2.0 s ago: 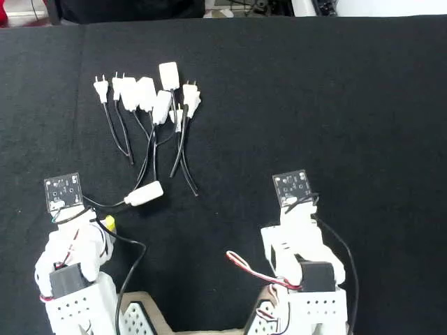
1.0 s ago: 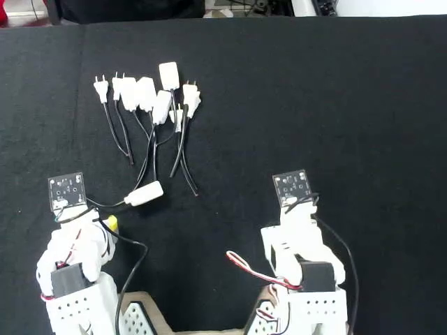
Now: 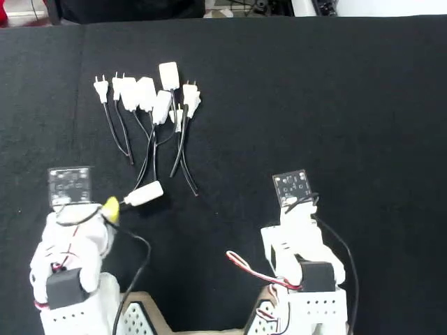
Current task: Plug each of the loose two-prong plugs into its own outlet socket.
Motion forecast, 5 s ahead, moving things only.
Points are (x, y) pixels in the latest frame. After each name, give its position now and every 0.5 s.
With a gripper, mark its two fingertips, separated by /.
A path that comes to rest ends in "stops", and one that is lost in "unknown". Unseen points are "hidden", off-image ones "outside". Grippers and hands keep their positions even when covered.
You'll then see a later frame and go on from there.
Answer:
white outlet socket with black cord: (142, 194) (143, 193) (144, 193) hidden hidden hidden hidden (158, 228) stops
left gripper: (114, 198)/(104, 200) (137, 204)/(123, 195) (155, 209)/(139, 191) (154, 209)/(140, 193) (152, 209)/(142, 194) (154, 215)/(144, 200) (160, 230)/(147, 211) (166, 246)/(150, 222) (169, 251)/(146, 219) (163, 237)/(138, 209) (149, 226)/(129, 202)

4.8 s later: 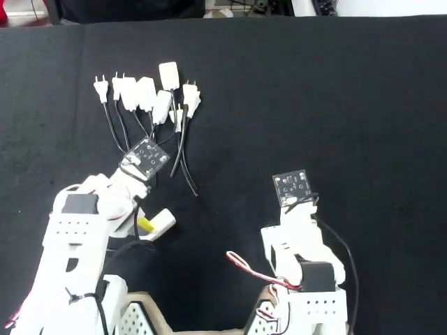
white outlet socket with black cord: (157, 226) (159, 227) (159, 227) (159, 227) (159, 227) (159, 227) (155, 217) (170, 212) (171, 211) hidden (171, 206)
left gripper: (153, 229)/(131, 203) (143, 222)/(125, 201) (157, 248)/(140, 224) (152, 242)/(142, 225) (162, 252)/(147, 224) (164, 242)/(150, 221) (162, 222)/(154, 207) (177, 218)/(168, 201) (186, 232)/(166, 202) (185, 232)/(167, 203) (178, 222)/(167, 201)

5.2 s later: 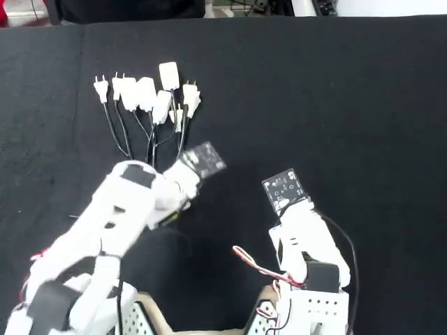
white outlet socket with black cord: (171, 206) (168, 198) (167, 193) stops
left gripper: (175, 218)/(166, 200) (161, 202)/(153, 189) (137, 206)/(129, 197) (115, 220)/(106, 216) (118, 215)/(109, 212) (117, 221)/(109, 218) (116, 227)/(108, 224) (119, 230)/(110, 226) (122, 232)/(114, 228) stops
right gripper: (294, 228)/(302, 225) (294, 228)/(302, 225) (294, 228)/(302, 225) (294, 222)/(302, 219) (286, 205)/(296, 203) (269, 185)/(281, 183) (251, 164)/(267, 163) (222, 141)/(239, 141) (189, 117)/(208, 118) (185, 115)/(205, 115) (192, 114)/(202, 114)

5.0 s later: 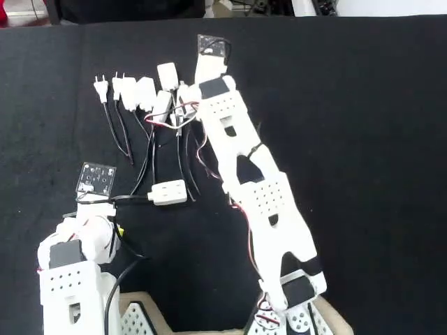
white two-prong plug with black cord: (186, 102) (217, 107) (237, 126) (244, 161) (246, 158) stops
left gripper: (123, 232)/(115, 228) (123, 232)/(115, 228) (123, 232)/(115, 228) (123, 232)/(115, 228) (145, 217)/(135, 207) (177, 215)/(154, 186) (172, 217)/(159, 189) (166, 224)/(158, 197) (166, 224)/(155, 194) (166, 218)/(155, 192) (157, 213)/(151, 196)
right gripper: (192, 114)/(202, 114) (226, 119)/(235, 116) (249, 137)/(257, 133) (258, 171)/(265, 167) (261, 168)/(268, 165) stops

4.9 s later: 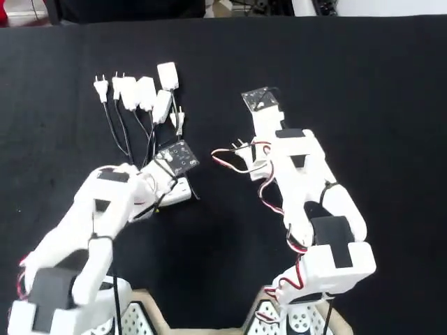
white outlet socket with black cord: (171, 193) hidden hidden hidden (163, 219) stops
white two-prong plug with black cord: (246, 155) (246, 155) (246, 155) (246, 155) (246, 155) (246, 155) (235, 152) (231, 153) (231, 155) (225, 201) (225, 223)
left gripper: (157, 211)/(151, 193) (156, 222)/(149, 205) (154, 233)/(148, 216) (149, 243)/(144, 228) (142, 246)/(138, 234) (141, 236)/(134, 228) (137, 223)/(128, 218) (132, 228)/(124, 224) (129, 238)/(120, 233) stops
right gripper: (261, 168)/(268, 165) (261, 168)/(268, 165) (261, 168)/(268, 165) (261, 168)/(268, 165) (261, 168)/(268, 165) (261, 168)/(268, 164) (250, 162)/(258, 158) (246, 161)/(254, 157) (245, 162)/(252, 157) (239, 201)/(242, 194) (235, 225)/(240, 213)

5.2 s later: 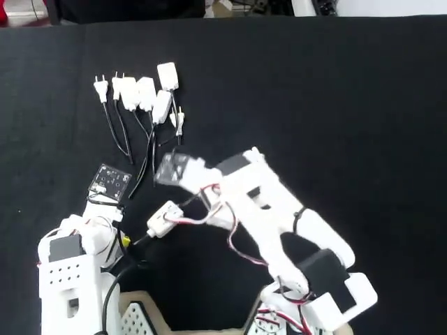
white two-prong plug with black cord: (226, 223) (228, 225) (228, 225) (228, 225) (228, 225) (230, 224) (233, 224) (236, 223) (238, 217) (238, 215) hidden
right gripper: (235, 228)/(242, 213) (240, 209)/(256, 199) (242, 207)/(261, 208) (250, 210)/(268, 215) (253, 210)/(268, 215) (249, 219)/(261, 222) (247, 206)/(258, 207) (244, 192)/(255, 192) (242, 183)/(256, 179) (249, 202)/(266, 197) (244, 225)/(262, 222)

